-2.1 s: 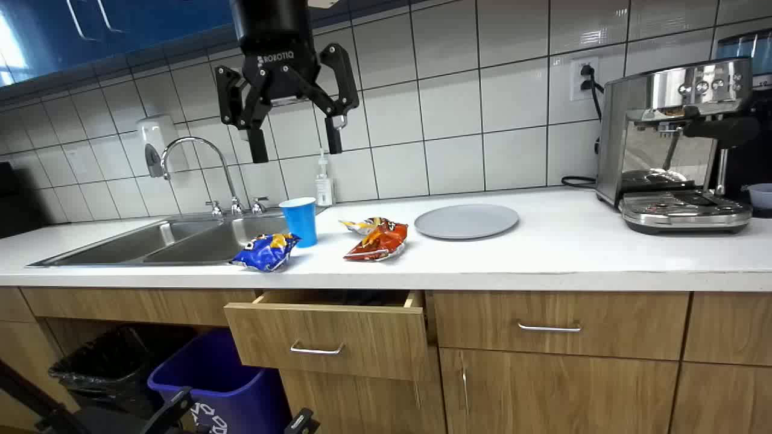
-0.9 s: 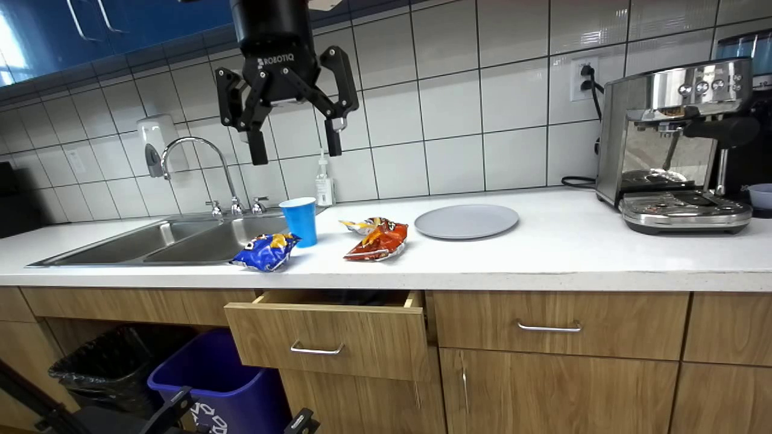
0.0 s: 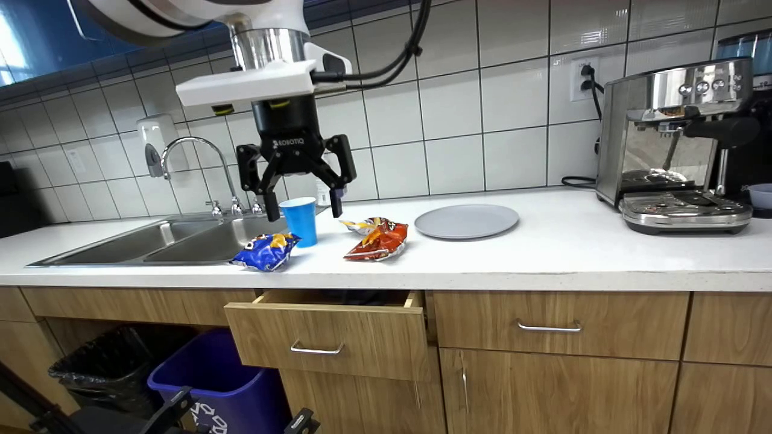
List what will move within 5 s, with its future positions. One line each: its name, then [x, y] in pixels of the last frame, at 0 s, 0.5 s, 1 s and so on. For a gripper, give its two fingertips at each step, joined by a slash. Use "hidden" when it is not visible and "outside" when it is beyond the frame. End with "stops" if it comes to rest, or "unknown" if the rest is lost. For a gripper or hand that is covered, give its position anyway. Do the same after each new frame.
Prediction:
gripper: [337, 216]/[278, 221] [345, 243]/[293, 247] [349, 261]/[303, 264] [355, 268]/[311, 270] [354, 268]/[310, 271] [350, 280]/[307, 282] [349, 288]/[308, 289] [352, 296]/[312, 295] [355, 300]/[315, 301] [363, 304]/[323, 308] [362, 306]/[323, 309]

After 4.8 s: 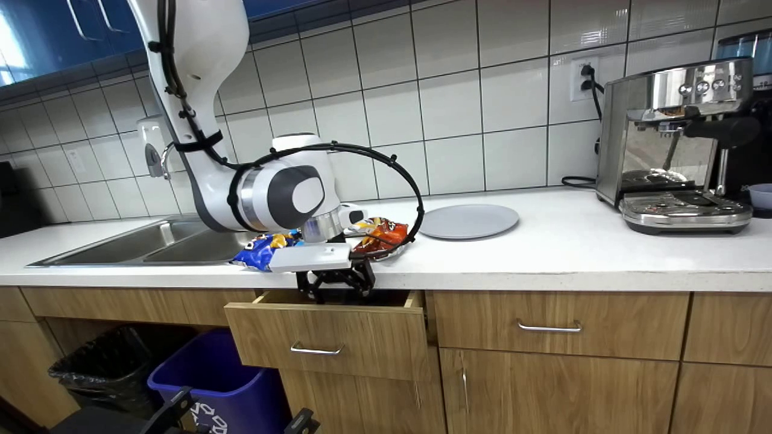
wooden drawer: [328, 335] [328, 335] [326, 338] [323, 341] [317, 349] [310, 357] [306, 361] stops
gripper: [363, 304]/[323, 308] [361, 307]/[322, 309] [358, 313]/[318, 313] [355, 318]/[314, 318] [347, 331]/[304, 329] [335, 347]/[289, 344] [327, 350]/[282, 345] [326, 325]/[283, 320] [347, 283]/[304, 281] [365, 248]/[324, 248] [383, 224]/[343, 226]

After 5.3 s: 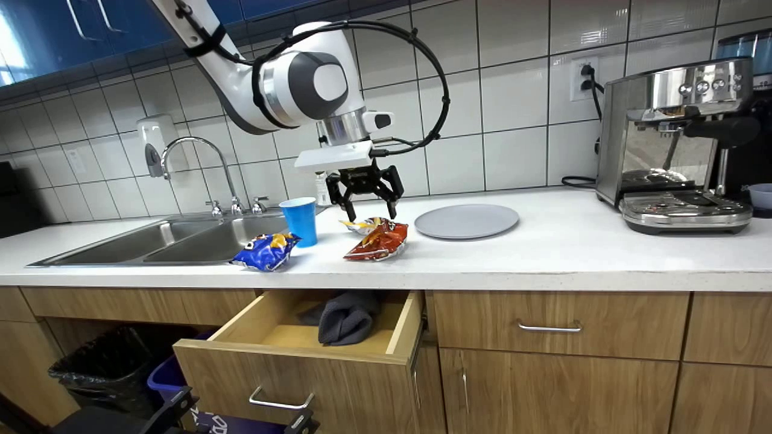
red chip bag: [379, 244] [379, 244] [379, 244] [379, 244] [379, 244] [379, 244] [380, 244] [381, 245] [380, 249] [371, 259] [351, 323]
gripper: [393, 218]/[354, 222] [409, 214]/[372, 220] [408, 221]/[373, 227] [408, 223]/[373, 231] [403, 222]/[369, 230] [404, 235]/[370, 242] [409, 236]/[374, 244] [407, 242]/[372, 251] [405, 247]/[368, 255] [397, 254]/[359, 261] [386, 259]/[346, 265]

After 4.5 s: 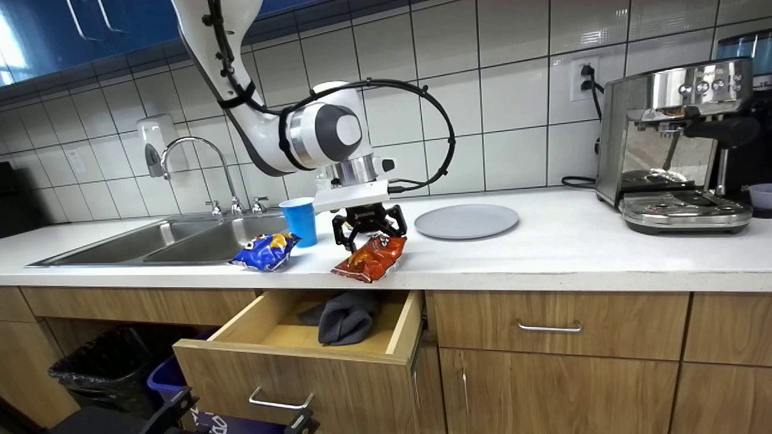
red chip bag: [370, 259] [349, 328] [345, 341] stops
gripper: [397, 254]/[358, 261] [385, 259]/[345, 265] [379, 258]/[338, 263] [378, 254]/[338, 259] [365, 241]/[324, 247] [344, 226]/[304, 230] [318, 225]/[279, 230] [293, 220]/[254, 226] stops

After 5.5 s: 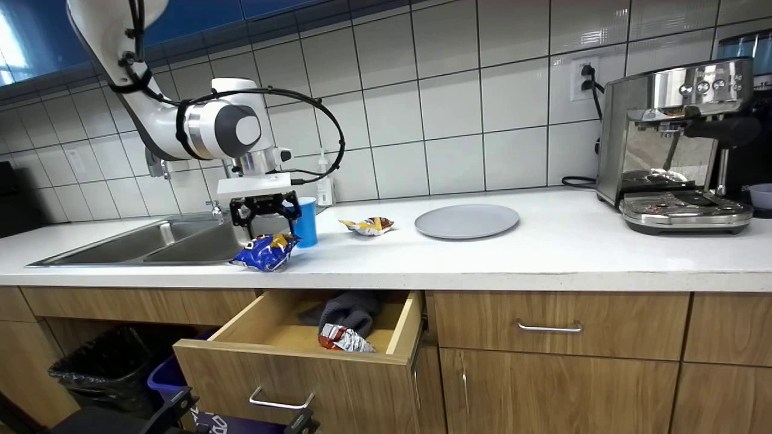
blue chip bag: [265, 252] [265, 252] [265, 252] [265, 252] [268, 252] [271, 253] [271, 255] [271, 260] [264, 307] [259, 334] [259, 334]
gripper: [292, 232]/[255, 239] [285, 236]/[249, 244] [282, 239]/[246, 246] [284, 241]/[248, 249] [295, 241]/[258, 251] [297, 245]/[261, 255] [297, 250]/[260, 259] [295, 249]/[257, 259] [291, 247]/[250, 258] [288, 237]/[245, 248] [296, 231]/[253, 241]

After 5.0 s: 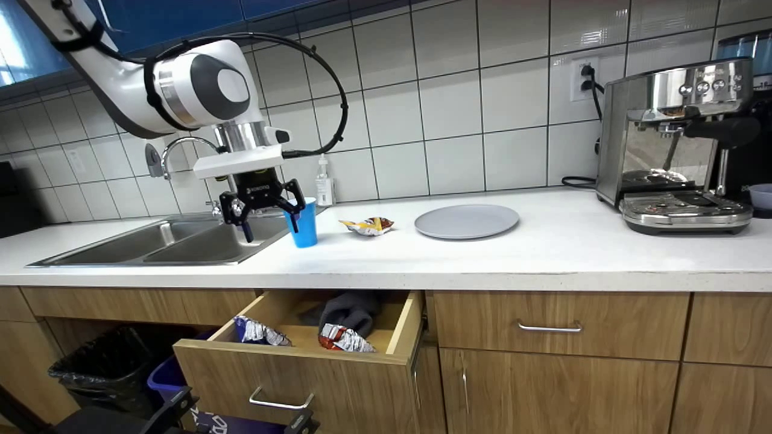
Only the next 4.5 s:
gripper: [296, 231]/[253, 241] [313, 217]/[273, 225] [328, 205]/[291, 212] [347, 203]/[314, 208] [360, 203]/[329, 207] [373, 205]/[343, 208] [380, 213]/[351, 216] [384, 219]/[355, 222] [384, 223]/[356, 225] [385, 226]/[357, 229]

